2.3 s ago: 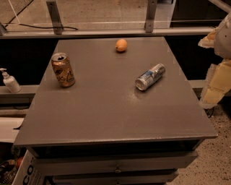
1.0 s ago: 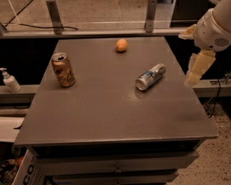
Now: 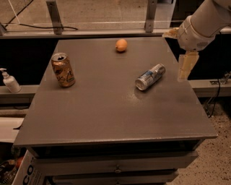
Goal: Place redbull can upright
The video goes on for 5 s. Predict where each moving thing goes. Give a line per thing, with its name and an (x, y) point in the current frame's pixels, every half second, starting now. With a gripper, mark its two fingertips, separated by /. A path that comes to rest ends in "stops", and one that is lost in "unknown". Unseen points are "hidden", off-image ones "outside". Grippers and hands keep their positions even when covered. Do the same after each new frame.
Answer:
blue and silver Red Bull can: (150, 77) (150, 77) (150, 77) (150, 77) (150, 77) (150, 77) (150, 77) (146, 75) (143, 72) (141, 68) (136, 62)
robot gripper with yellow fingers: (163, 35)/(181, 80) (160, 34)/(179, 78) (154, 34)/(175, 75) (152, 41)/(175, 78) (149, 48)/(176, 82) (145, 52)/(173, 83) (143, 56)/(169, 83) (146, 62)/(162, 77) (145, 61)/(158, 72) (143, 57)/(155, 68) (137, 50)/(151, 61)

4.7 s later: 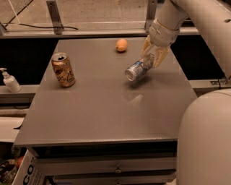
blue and silver Red Bull can: (140, 67) (135, 61) (134, 60) (137, 62) (141, 64) (144, 65) (146, 65) (146, 64) (146, 63) (146, 60) (146, 57)
robot gripper with yellow fingers: (142, 56)/(154, 67) (136, 49)/(150, 61) (134, 47)/(147, 60) (136, 47)/(149, 61) (140, 48)/(153, 63) (144, 49)/(155, 63) (147, 48)/(157, 63) (146, 47)/(157, 62) (146, 47)/(156, 60) (145, 43)/(154, 53) (143, 39)/(152, 47)

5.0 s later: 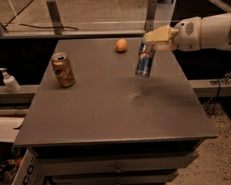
blue and silver Red Bull can: (146, 57) (146, 57) (146, 58) (145, 58) (144, 60) (144, 63) (145, 69) (146, 73) (147, 75) (149, 77) (152, 78)
robot gripper with yellow fingers: (143, 39)/(152, 47) (143, 41)/(150, 46) (142, 42)/(149, 45) (141, 44)/(147, 44) (141, 47)/(144, 43) (142, 53)/(142, 45) (143, 61)/(143, 51) (143, 65)/(144, 55) (145, 69)/(146, 57) (149, 71)/(149, 59) (152, 74)/(151, 61)

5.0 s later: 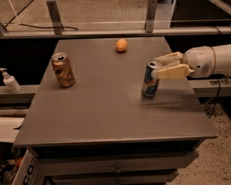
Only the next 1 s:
robot gripper with yellow fingers: (152, 74)/(151, 61) (161, 79)/(159, 56) (170, 83)/(167, 51)

